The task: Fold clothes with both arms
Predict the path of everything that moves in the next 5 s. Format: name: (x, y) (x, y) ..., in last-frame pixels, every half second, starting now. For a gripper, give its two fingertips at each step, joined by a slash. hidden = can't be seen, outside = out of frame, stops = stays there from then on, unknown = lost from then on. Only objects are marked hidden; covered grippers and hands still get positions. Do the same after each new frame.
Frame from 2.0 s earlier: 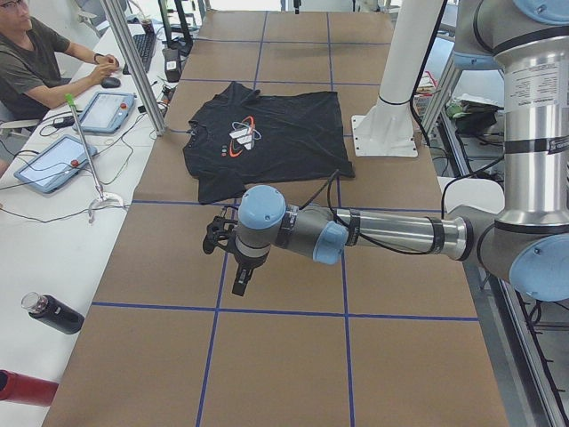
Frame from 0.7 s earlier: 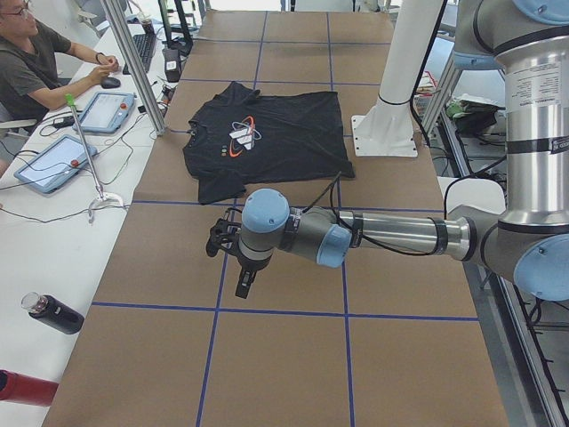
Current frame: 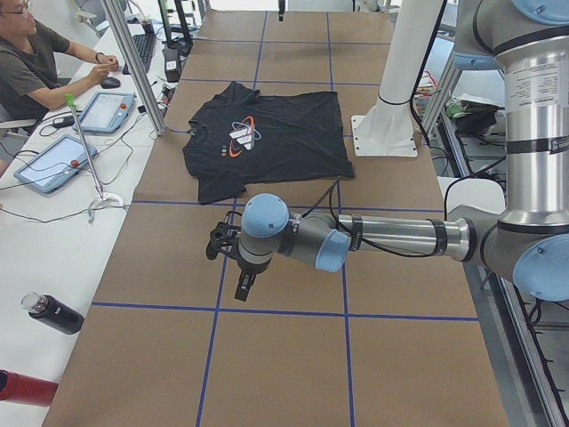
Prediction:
robot's right gripper: (274, 27)/(274, 21) (249, 50)/(251, 42) (237, 70)/(241, 63) (236, 80)/(239, 74) (233, 82)/(236, 77) (233, 83)/(235, 78) (234, 84)/(236, 79) (234, 82)/(235, 81) (232, 80)/(232, 80) (235, 93)/(235, 93) (235, 106)/(235, 106)

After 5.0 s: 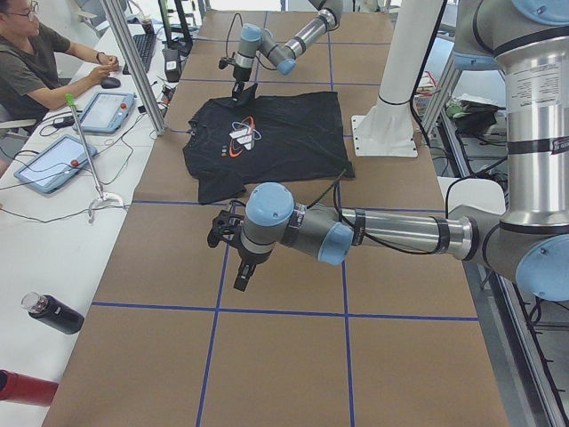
robot's left gripper: (241, 283)/(253, 254) (240, 282)/(253, 253) (240, 281)/(253, 251) (240, 279)/(253, 250) (228, 262)/(240, 233) (207, 227)/(219, 200) (196, 212)/(207, 189) (192, 212)/(201, 191) (199, 205)/(206, 188) (202, 204)/(206, 193) (202, 205)/(205, 195)
robot's right gripper: (235, 106)/(235, 106) (232, 108)/(232, 108) (230, 109)/(230, 109) (227, 110)/(227, 110) (225, 111)/(228, 109) (238, 103)/(244, 99) (264, 84)/(270, 81) (272, 77)/(277, 74) stops

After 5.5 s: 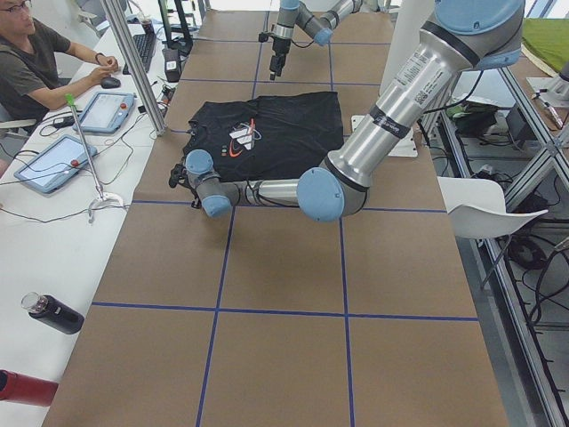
robot's left gripper: (201, 204)/(204, 196) (199, 204)/(202, 196) (199, 198)/(199, 198) (210, 186)/(210, 186) (222, 170)/(222, 170) (230, 150)/(230, 150) (226, 143)/(226, 143) (222, 140)/(222, 140) (221, 140)/(221, 139) (228, 138)/(227, 118) (243, 132)/(242, 110)
robot's right gripper: (273, 80)/(279, 77) (273, 82)/(279, 78) (274, 82)/(280, 79) (274, 82)/(279, 79) (274, 82)/(280, 79) (274, 83)/(280, 79) (274, 83)/(280, 79) (274, 83)/(280, 79) (274, 84)/(279, 80) (275, 83)/(281, 79) (294, 90)/(302, 86)

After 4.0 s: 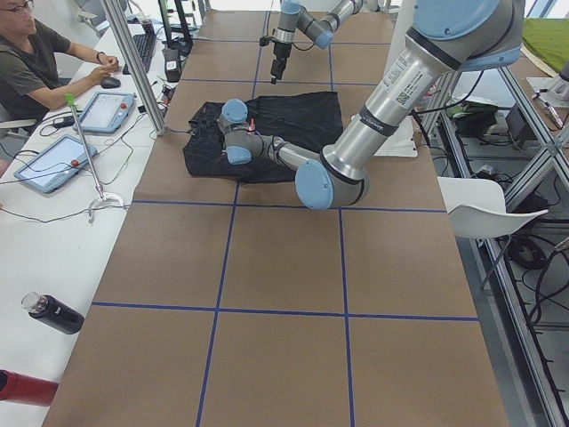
robot's left gripper: (221, 140)/(221, 139) (229, 138)/(228, 118) (243, 132)/(242, 110) (248, 135)/(247, 112) (248, 138)/(247, 115) (248, 140)/(246, 118) (248, 141)/(246, 119) (248, 141)/(246, 119) (251, 143)/(249, 121) (279, 156)/(274, 134) (311, 160)/(302, 140)
robot's right gripper: (274, 84)/(279, 80) (275, 83)/(281, 80) (296, 90)/(303, 86) (324, 95)/(330, 89) (330, 95)/(336, 89) (331, 95)/(336, 90) (332, 95)/(336, 91) (334, 95)/(335, 94) (338, 93)/(338, 93) (347, 89)/(347, 89) (348, 89)/(348, 88)

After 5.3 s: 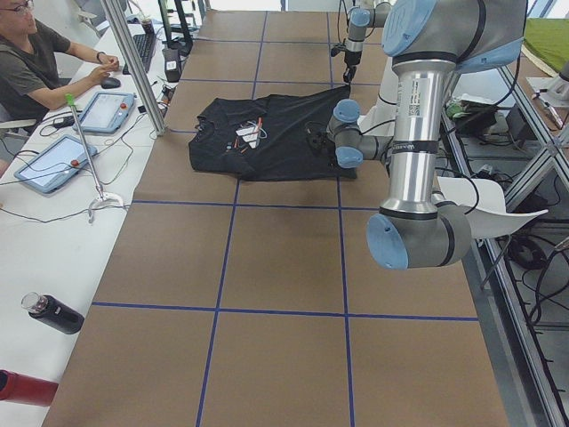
black printed T-shirt: (275, 138) (275, 138) (275, 138) (275, 138) (275, 138) (275, 138) (275, 137) (276, 137) (275, 135) (269, 135) (257, 138)
robot's left gripper: (329, 164)/(320, 146) (346, 174)/(337, 159) (357, 180)/(347, 166) (359, 181)/(351, 168) (357, 183)/(348, 170) (355, 182)/(348, 172) (352, 173)/(352, 173) (357, 166)/(357, 166) (361, 148)/(361, 148) (331, 131)/(331, 131) (292, 142)/(292, 142)
robot's right gripper: (348, 89)/(348, 89) (348, 89)/(348, 89) (348, 89)/(348, 89) (348, 89)/(348, 89) (347, 89)/(348, 89) (347, 89)/(348, 89) (347, 89)/(347, 89) (348, 86)/(348, 85) (348, 77)/(348, 77) (327, 70)/(328, 70) (296, 66)/(296, 66)

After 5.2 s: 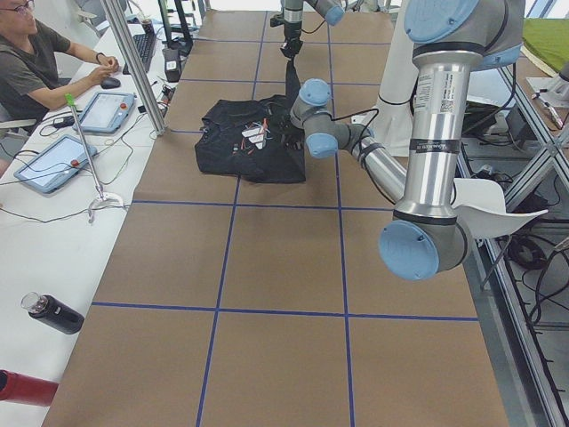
black printed T-shirt: (253, 139) (249, 139) (246, 139) (243, 139) stops
robot's left gripper: (280, 146)/(280, 145) (250, 151)/(250, 150) (226, 155)/(225, 155) (213, 164)/(213, 164) (208, 172)/(208, 172) (202, 175)/(202, 175) (196, 180)/(195, 177) (193, 183)/(190, 175) (192, 178)/(189, 169) stops
robot's right gripper: (288, 65)/(288, 65) (271, 66)/(271, 66) (255, 73)/(256, 73) (245, 80)/(246, 80) (236, 86)/(236, 86) (230, 88)/(231, 88) (227, 91)/(228, 91) (221, 92)/(227, 89) (239, 85)/(245, 83) (268, 89)/(276, 87) (278, 101)/(287, 98)

